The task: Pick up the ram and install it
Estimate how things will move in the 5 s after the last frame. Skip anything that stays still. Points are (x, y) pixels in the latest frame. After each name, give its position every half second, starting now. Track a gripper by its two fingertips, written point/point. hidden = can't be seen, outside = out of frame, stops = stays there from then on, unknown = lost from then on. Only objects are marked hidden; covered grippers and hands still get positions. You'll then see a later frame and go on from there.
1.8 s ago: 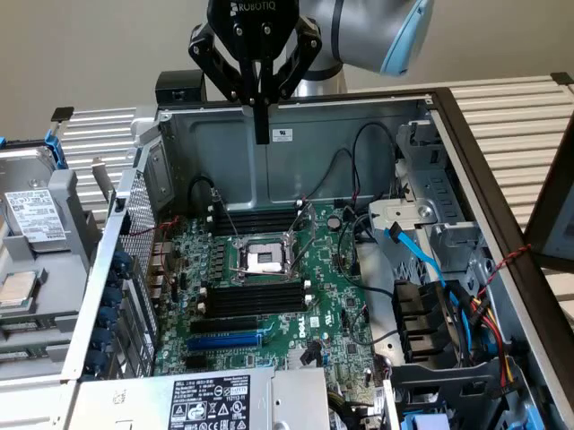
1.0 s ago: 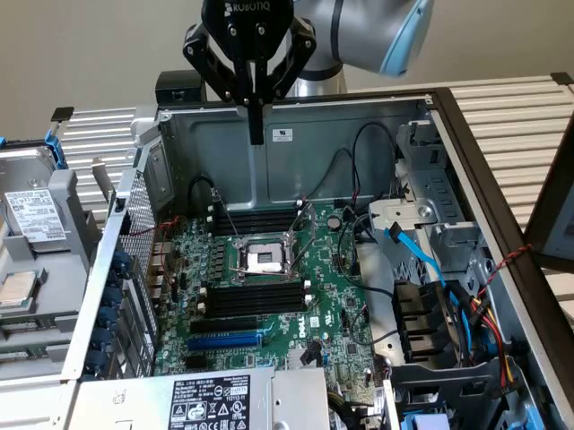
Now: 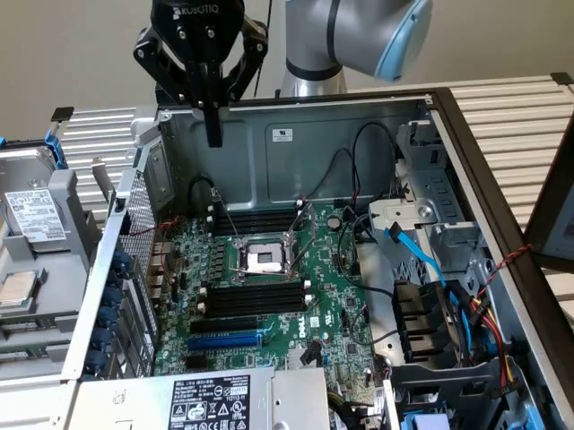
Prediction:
black Robotiq gripper: (212, 147)/(220, 147) (190, 148)/(198, 148) (169, 150)/(177, 149) (148, 151)/(155, 150) (126, 153)/(133, 152) (104, 155)/(111, 154) (82, 157)/(90, 156) (64, 159)/(71, 158) (46, 161)/(53, 160) (28, 163)/(36, 162) (14, 164)/(22, 164)

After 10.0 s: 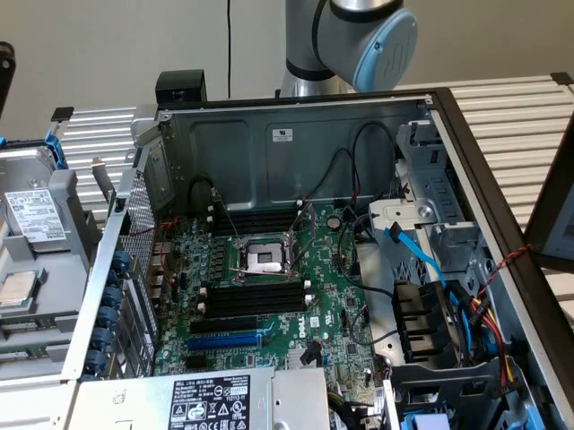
black Robotiq gripper: outside outside outside outside outside outside (0, 219)/(12, 206) (0, 225)/(14, 211) (0, 232)/(15, 217) (0, 239)/(17, 223) (0, 248)/(15, 231)

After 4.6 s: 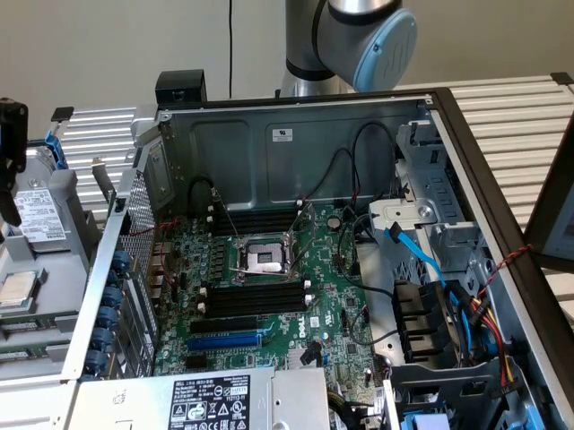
black Robotiq gripper: (0, 241)/(17, 225) (0, 250)/(14, 233) (0, 258)/(12, 241) (0, 264)/(11, 247) (0, 268)/(12, 251) (0, 272)/(11, 255) (0, 276)/(10, 259) (0, 281)/(9, 263) (1, 285)/(9, 267) (2, 289)/(10, 271) (3, 294)/(12, 276)

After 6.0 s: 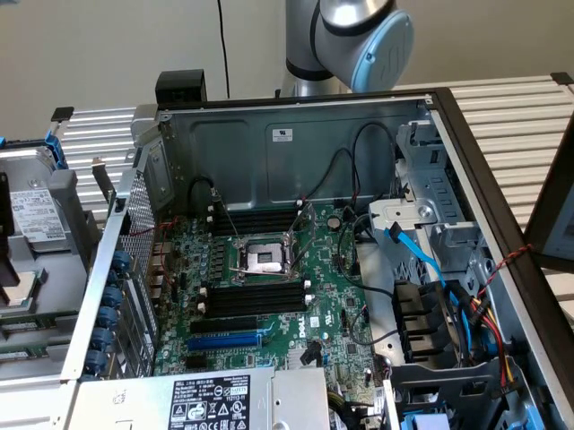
black Robotiq gripper: (6, 303)/(14, 285) (10, 310)/(17, 292) (14, 317)/(21, 298) (18, 324)/(24, 305) (22, 331)/(27, 312) (23, 336)/(27, 317) (23, 341)/(28, 322) (27, 346)/(31, 327) (31, 349)/(34, 331) (33, 351)/(36, 332) (35, 352)/(38, 334)

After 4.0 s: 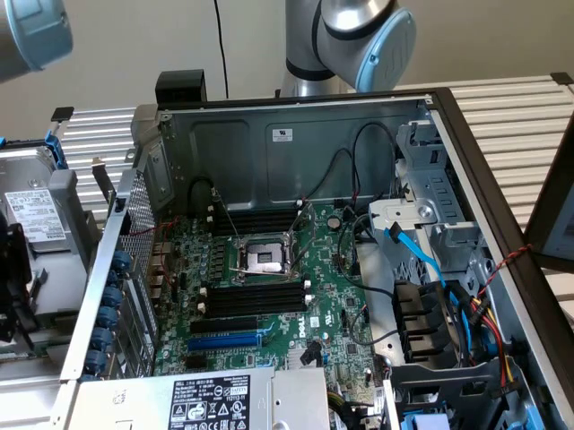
black Robotiq gripper: (31, 349)/(34, 331) (33, 351)/(36, 332) (35, 352)/(38, 334) (36, 354)/(39, 336) (37, 356)/(39, 337) (37, 356)/(39, 337) (38, 355)/(39, 339) (38, 353)/(39, 343) stops

